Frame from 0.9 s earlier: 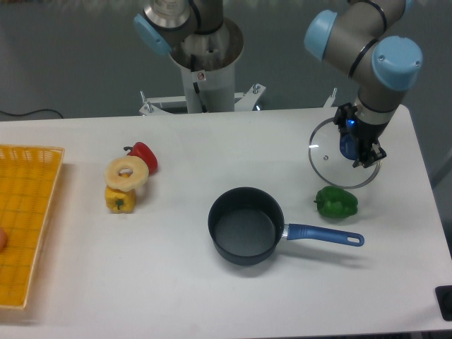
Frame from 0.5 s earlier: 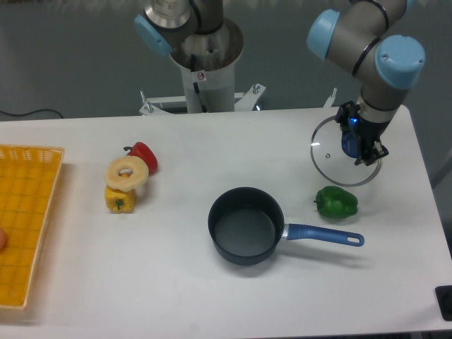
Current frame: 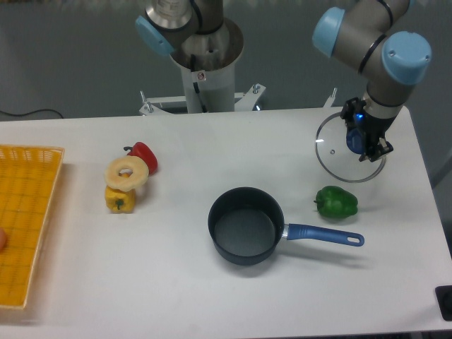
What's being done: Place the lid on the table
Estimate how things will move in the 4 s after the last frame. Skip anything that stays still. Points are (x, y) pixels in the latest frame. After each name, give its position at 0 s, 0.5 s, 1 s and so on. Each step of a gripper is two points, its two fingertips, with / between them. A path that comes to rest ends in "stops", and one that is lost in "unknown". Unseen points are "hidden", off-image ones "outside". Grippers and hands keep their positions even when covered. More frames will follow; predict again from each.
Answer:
glass lid with blue knob: (351, 147) (355, 145) (359, 152) (364, 159) (368, 167) (367, 169) (367, 171) (368, 174) (369, 178)
gripper: (362, 158)/(350, 139) (366, 155)/(354, 136) (369, 163)/(360, 144) (376, 171)/(366, 152) (378, 177)/(368, 158) (376, 179)/(366, 160) (375, 181)/(365, 161) (376, 182)/(364, 159) (377, 184)/(362, 157)

